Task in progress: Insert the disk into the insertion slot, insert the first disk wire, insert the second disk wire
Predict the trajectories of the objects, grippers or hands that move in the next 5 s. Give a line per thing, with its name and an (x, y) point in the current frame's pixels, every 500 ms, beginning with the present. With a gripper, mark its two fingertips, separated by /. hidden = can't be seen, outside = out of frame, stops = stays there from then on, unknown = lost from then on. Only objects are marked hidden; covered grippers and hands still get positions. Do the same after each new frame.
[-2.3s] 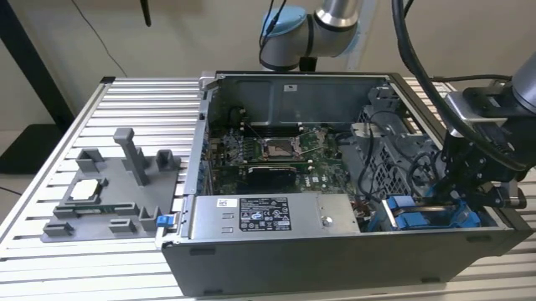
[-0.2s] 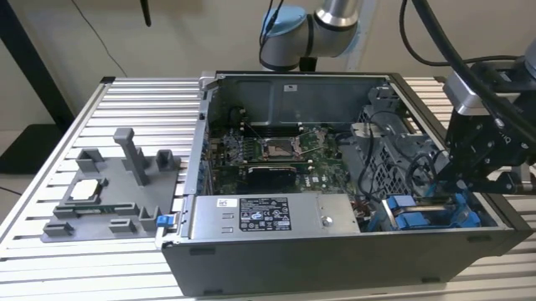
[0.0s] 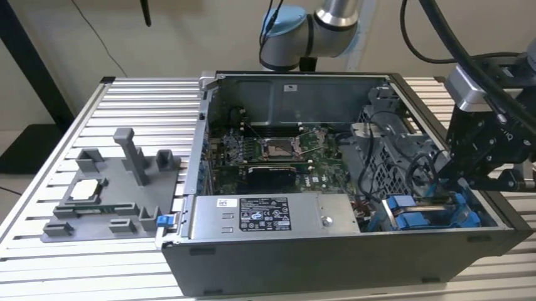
gripper: (449, 182)/(449, 182) (449, 182)/(449, 182) (449, 182)/(449, 182) (451, 180)/(451, 180) (454, 176)/(454, 176) (455, 174)/(455, 174) (455, 173)/(455, 173) (457, 171)/(457, 171) (459, 169)/(459, 169) stops

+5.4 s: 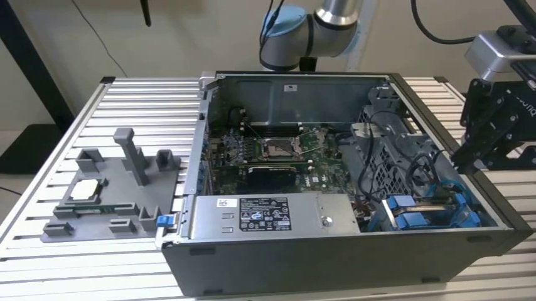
gripper: (463, 166)/(463, 166) (463, 164)/(463, 164) (454, 132)/(486, 184) (453, 131)/(485, 182) (455, 131)/(488, 181) (456, 131)/(489, 182) (456, 132)/(489, 182) (456, 133)/(488, 183) stops

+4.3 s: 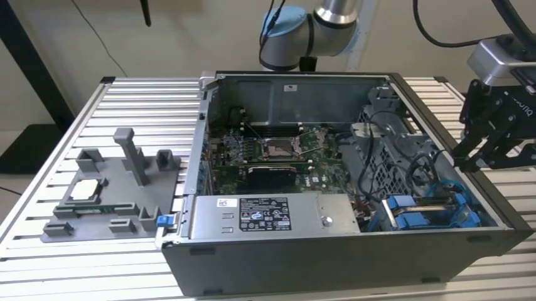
gripper: (455, 134)/(487, 184) (454, 133)/(485, 183) (452, 130)/(482, 180) (458, 156)/(458, 156) (457, 155)/(457, 155) (457, 155)/(457, 155) (454, 154)/(454, 154) (449, 153)/(449, 153) (443, 153)/(443, 153) (440, 156)/(440, 156) (439, 159)/(439, 159)

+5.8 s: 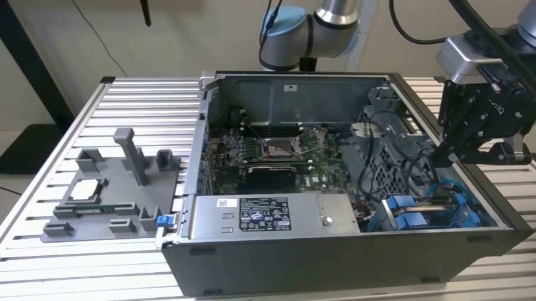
gripper: (440, 162)/(440, 162) (440, 162)/(440, 162) (440, 162)/(440, 162) (441, 166)/(441, 166) (441, 169)/(441, 169) (442, 172)/(442, 172) (441, 175)/(441, 175) (440, 179)/(440, 179) (444, 172)/(444, 172) (439, 169)/(439, 169) (431, 171)/(431, 171)

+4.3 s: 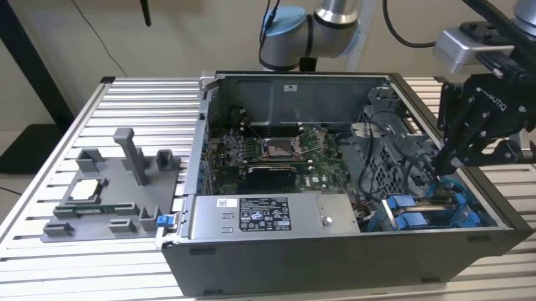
gripper: (443, 169)/(443, 169) (433, 170)/(433, 170) (430, 174)/(430, 174) (427, 178)/(427, 178) (424, 183)/(424, 183) (423, 184)/(423, 184) stops

